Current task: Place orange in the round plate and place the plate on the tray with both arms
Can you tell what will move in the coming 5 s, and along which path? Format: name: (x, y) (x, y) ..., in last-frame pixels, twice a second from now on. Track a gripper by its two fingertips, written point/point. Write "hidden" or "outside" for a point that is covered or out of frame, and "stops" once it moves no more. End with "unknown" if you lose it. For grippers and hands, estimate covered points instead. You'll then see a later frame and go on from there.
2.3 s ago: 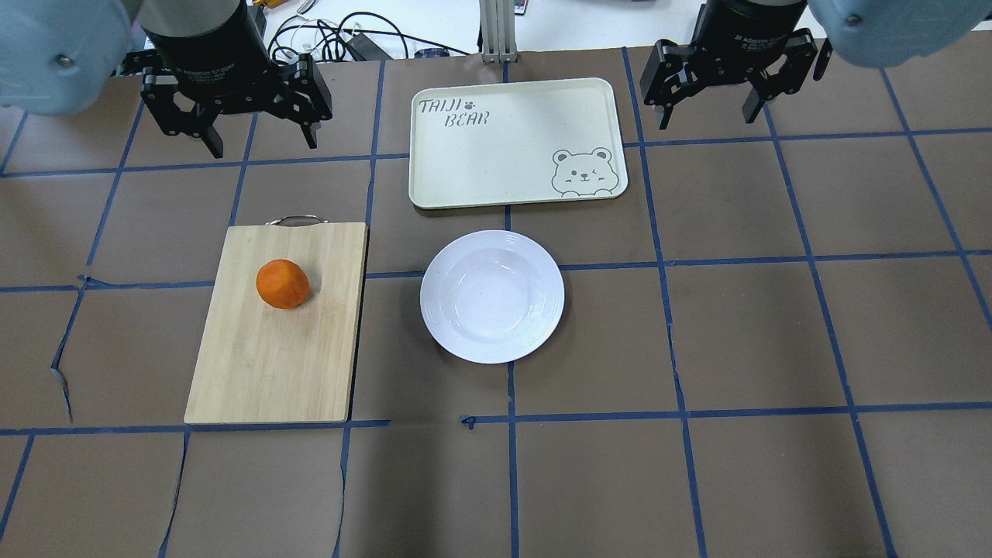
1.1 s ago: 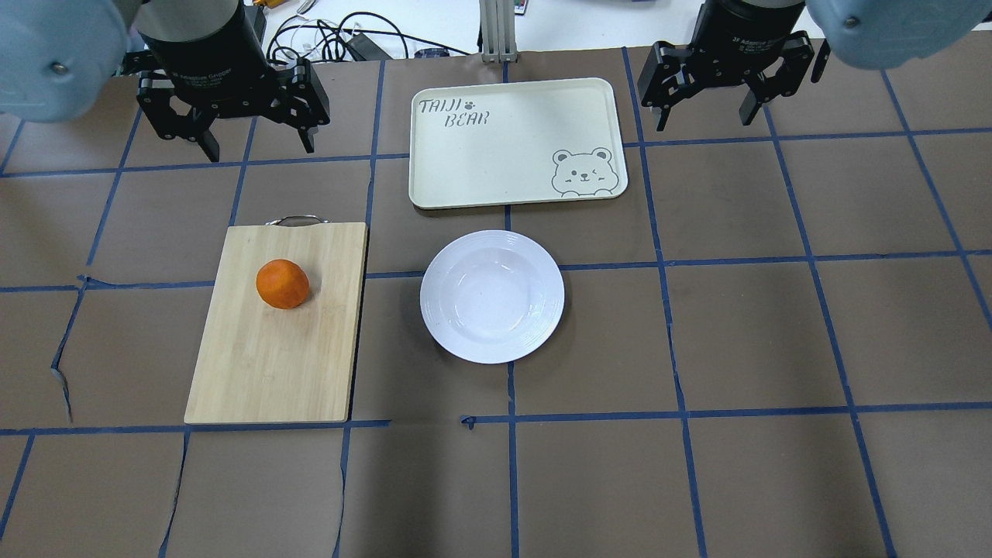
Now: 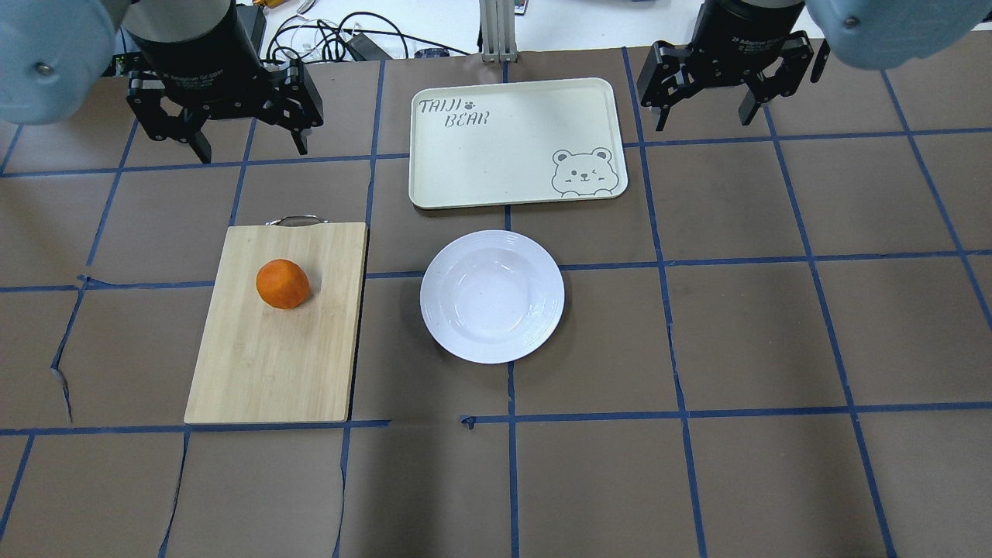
orange: (282, 284) (282, 284) (282, 284) (282, 284) (282, 284) (277, 285) (275, 274) (336, 256) (418, 254) (488, 265) (490, 268)
robot's left gripper: (212, 157)/(299, 148) (209, 153)/(298, 144) (226, 156)/(312, 146) (209, 221)/(281, 219) (230, 261)/(289, 261) (251, 281)/(302, 284) (258, 280)/(300, 282) (307, 253)/(351, 244) (413, 268)/(449, 241) (474, 280)/(502, 248) (464, 262)/(502, 223)
robot's right gripper: (660, 125)/(739, 120) (660, 125)/(739, 121) (661, 126)/(740, 121) (661, 126)/(740, 121) (661, 126)/(739, 121) (660, 126)/(739, 121) (659, 127)/(738, 122) (660, 127)/(739, 122) (668, 123)/(748, 117) (692, 113)/(780, 105) (707, 81)/(804, 73)

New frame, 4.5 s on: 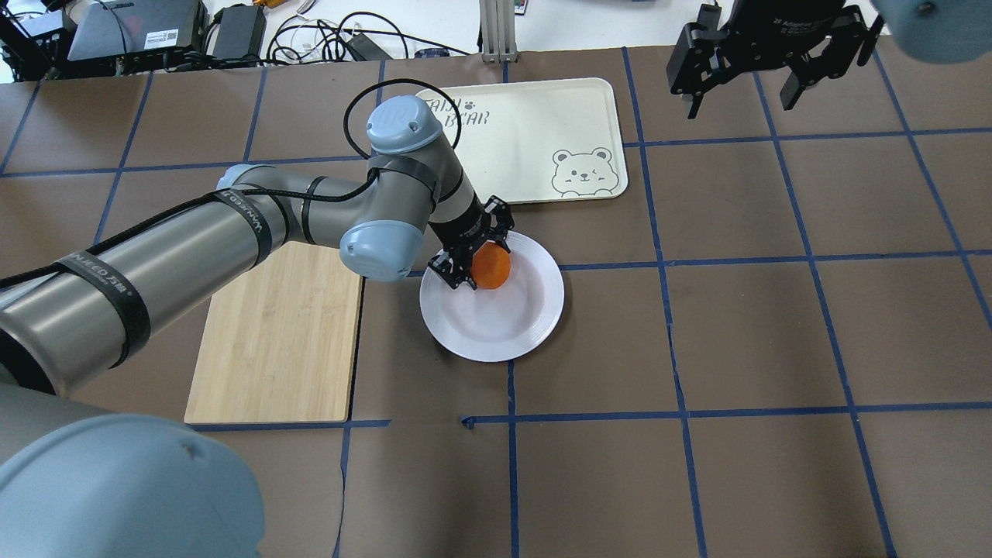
robot's left gripper: (474, 281)/(503, 249) (462, 258)/(500, 219) (380, 191)/(435, 154) (279, 149)/(356, 131) (266, 170)/(345, 155) (237, 171)/(316, 155) (222, 173)/(303, 160) stops
robot's right gripper: (692, 112)/(780, 105) (709, 78)/(807, 70) (684, 104)/(772, 97) (668, 134)/(743, 132) (604, 229)/(663, 239) (563, 292)/(612, 308) (526, 298)/(570, 319) (516, 288)/(558, 311) (514, 271)/(555, 295) (515, 277)/(553, 300) (517, 282)/(550, 302)

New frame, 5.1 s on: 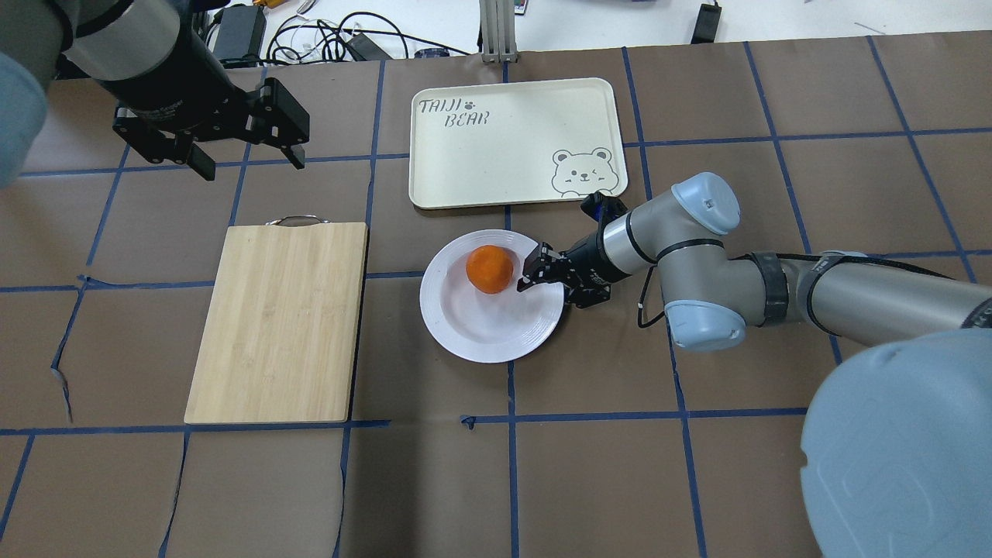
orange: (490, 268) (494, 263) (492, 245) (490, 206) (490, 143) (493, 94) (513, 108) stops
white round plate: (491, 296) (489, 291) (487, 271) (487, 230) (489, 166) (493, 116) (512, 129) stops
robot's right gripper: (518, 284)/(549, 302) (529, 294)/(534, 297) (529, 285)/(532, 288) (528, 237)/(531, 239) (524, 154)/(527, 155) (533, 122)/(536, 124) (550, 132)/(553, 133) (555, 123)/(577, 136) (590, 96)/(635, 115) (647, 105)/(709, 108) (674, 115)/(755, 107)

